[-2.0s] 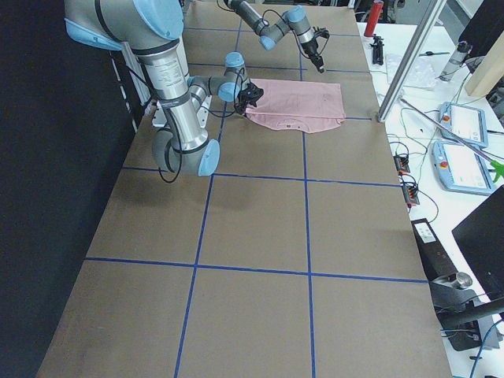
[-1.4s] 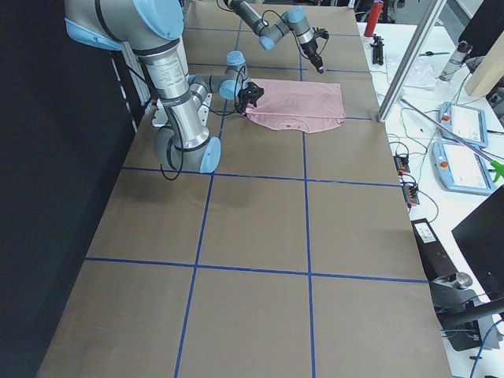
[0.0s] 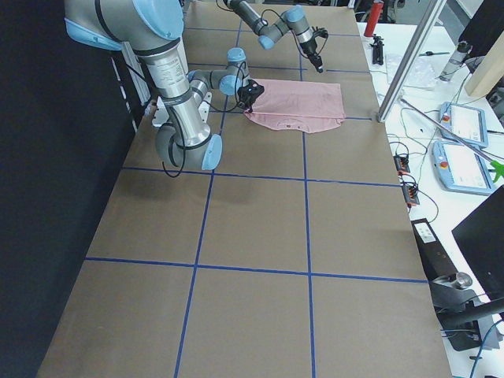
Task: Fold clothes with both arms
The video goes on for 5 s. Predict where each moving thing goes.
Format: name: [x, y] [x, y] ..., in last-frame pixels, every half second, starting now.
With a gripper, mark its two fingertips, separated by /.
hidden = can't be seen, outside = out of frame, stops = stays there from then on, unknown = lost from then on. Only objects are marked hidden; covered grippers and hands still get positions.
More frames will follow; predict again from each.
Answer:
robot's left gripper: [320, 71]/[322, 73] [319, 71]/[321, 72] [318, 72]/[320, 73] [318, 72]/[320, 73] [317, 73]/[319, 74] [316, 73]/[319, 75] [317, 73]/[319, 75] [316, 73]/[319, 75] [302, 77]/[305, 79] [264, 79]/[267, 81] [252, 80]/[255, 83]

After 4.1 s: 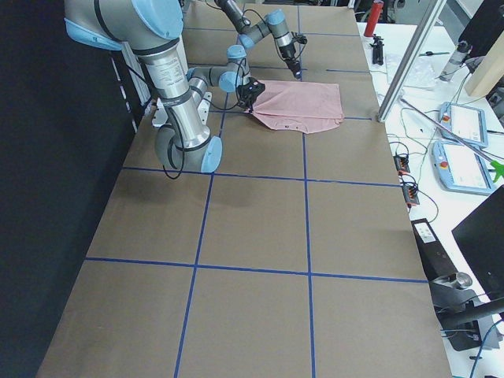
pink shirt: [296, 105] [294, 105] [294, 106] [294, 106] [293, 105] [283, 104] [280, 106] [278, 109] [281, 110] stops
robot's left gripper: [298, 78]/[300, 79] [261, 79]/[264, 82] [251, 80]/[254, 83] [246, 82]/[249, 85] [246, 83]/[246, 84] [239, 77]/[239, 77] [235, 66]/[235, 66] [272, 66]/[272, 66] [290, 72]/[290, 73] [302, 79]/[302, 80] [305, 77]/[308, 81]
robot's right gripper: [252, 112]/[251, 112] [250, 113]/[250, 113] [250, 113]/[249, 113] [250, 112]/[249, 112] [250, 112]/[249, 112] [240, 109]/[239, 110] [236, 97]/[235, 97] [272, 96]/[271, 97] [292, 106]/[291, 106] [307, 118]/[305, 120] [321, 112]/[312, 124]

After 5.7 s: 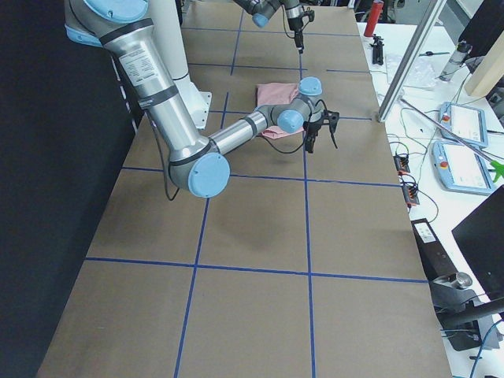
robot's left gripper: [303, 49]/[302, 53] [307, 14]/[302, 18] outside outside outside outside outside outside outside outside outside
robot's right gripper: [315, 138]/[311, 154] [297, 185]/[298, 205] [271, 212]/[273, 236] [258, 228]/[262, 253] [254, 226]/[259, 250] [255, 223]/[260, 247] [253, 225]/[258, 250] [252, 227]/[256, 252] [251, 231]/[255, 256] stops

